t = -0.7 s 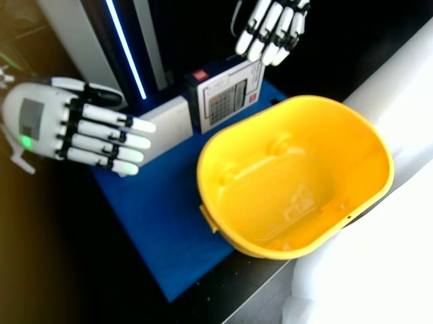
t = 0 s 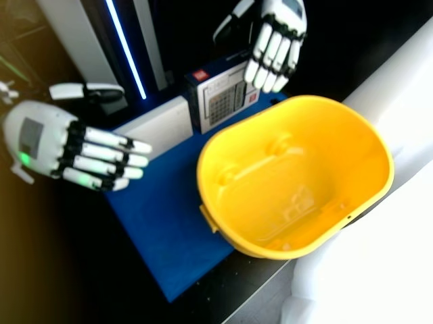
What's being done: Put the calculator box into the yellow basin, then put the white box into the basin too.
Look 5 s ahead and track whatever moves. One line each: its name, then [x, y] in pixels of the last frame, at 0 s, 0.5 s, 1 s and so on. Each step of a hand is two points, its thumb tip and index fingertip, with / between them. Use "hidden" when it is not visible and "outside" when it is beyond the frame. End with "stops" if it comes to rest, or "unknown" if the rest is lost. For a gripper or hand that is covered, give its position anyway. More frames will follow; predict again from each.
calculator box: [226, 92] [227, 78] [228, 65] [229, 51] [243, 15] [288, 56] [311, 142] [316, 161] [314, 177] [312, 180] [310, 179]
white box: [150, 136] [152, 132] [154, 128] [156, 125] [158, 125] [162, 124] [166, 121] [168, 116] [168, 105] [168, 85] [167, 62]
left robot hand: [122, 94]/[151, 149] [127, 103]/[152, 147] [131, 113]/[154, 145] [135, 122]/[155, 142] [139, 120]/[160, 141] [142, 119]/[164, 141] [147, 117]/[169, 137] [149, 114]/[172, 134] [147, 105]/[172, 124] [141, 81]/[167, 101] [134, 53]/[160, 76]
right robot hand: [216, 41]/[248, 80] [225, 38]/[250, 71] [233, 35]/[251, 61] [242, 32]/[252, 51] outside [317, 19]/[333, 29] [319, 100]/[338, 131] [317, 121]/[348, 153] [316, 117]/[400, 157] [325, 124]/[414, 164] [336, 133]/[418, 173]

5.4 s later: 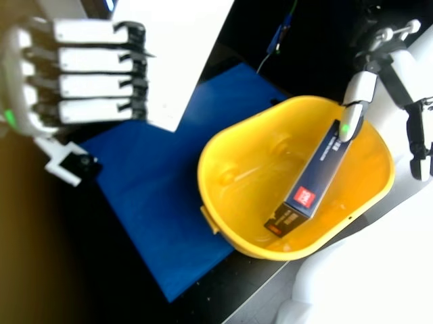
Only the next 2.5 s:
white box: [166, 44] [206, 62] [252, 85] [269, 110] [276, 137] [283, 163]
left robot hand: [129, 30]/[155, 56] [168, 51]/[196, 70] [227, 82]/[258, 96] [247, 100]/[291, 117] [248, 101]/[311, 122] [248, 101]/[332, 126]
right robot hand: [345, 140]/[421, 180] [349, 134]/[422, 169] [364, 120]/[432, 145] outside outside outside

